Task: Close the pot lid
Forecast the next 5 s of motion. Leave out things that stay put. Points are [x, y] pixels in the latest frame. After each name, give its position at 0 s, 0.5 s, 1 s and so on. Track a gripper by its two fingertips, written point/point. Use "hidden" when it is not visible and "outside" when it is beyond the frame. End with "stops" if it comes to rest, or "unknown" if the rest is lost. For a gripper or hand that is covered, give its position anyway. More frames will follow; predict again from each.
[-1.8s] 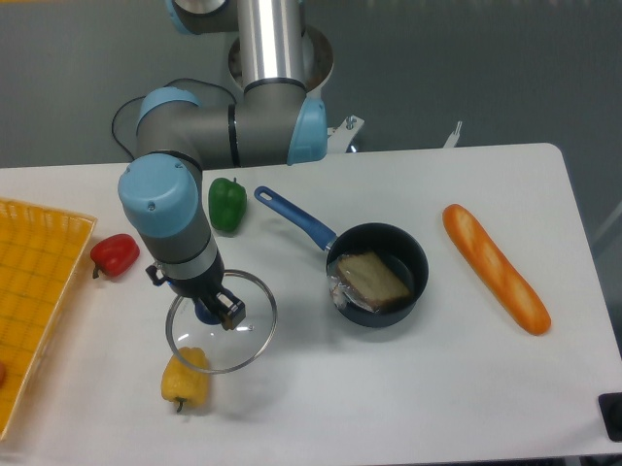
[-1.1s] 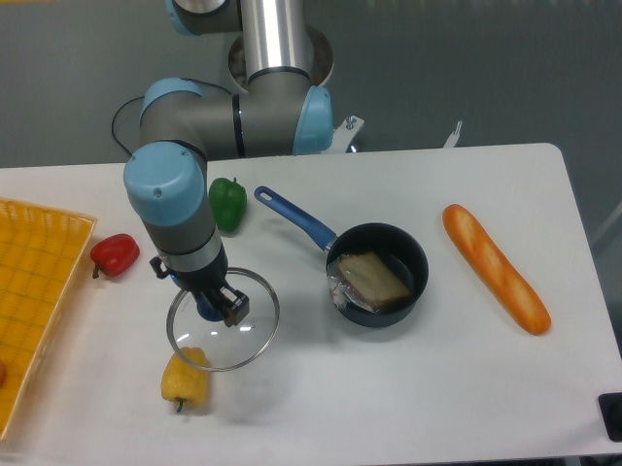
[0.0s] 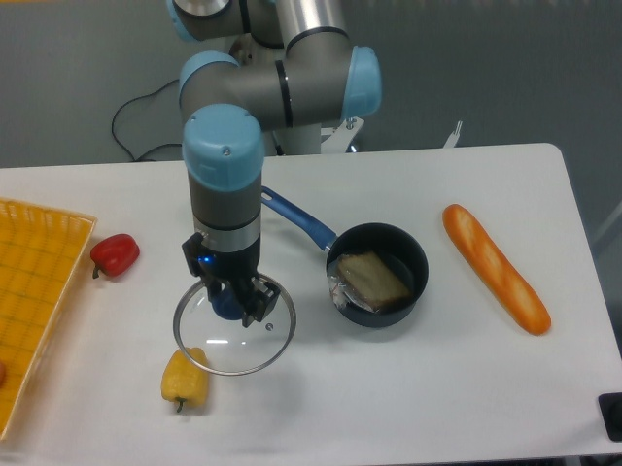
glass pot lid with blue knob: [234, 323] [270, 321] [282, 318] [296, 315] [309, 309] [320, 298] [333, 287] [346, 276] [352, 268] [355, 264] [358, 261]
gripper: [245, 321]/[219, 302] [286, 319]/[262, 299] [294, 317]/[269, 297] [309, 318]/[283, 298] [327, 309]/[302, 288] [333, 297]/[309, 276] [349, 289]/[327, 268] [364, 279]/[344, 257] [369, 269]/[350, 246] [372, 264]/[353, 242] [377, 260]/[357, 238]

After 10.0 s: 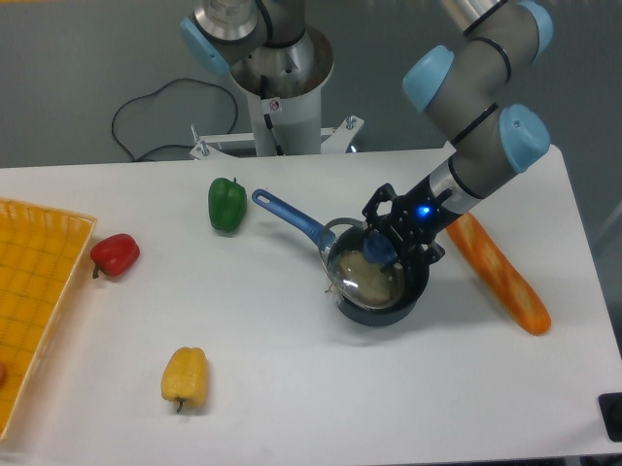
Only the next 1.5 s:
gripper: [383, 267]/[360, 239] [394, 272]/[360, 231] [406, 273]/[369, 231] [404, 247]/[366, 203]

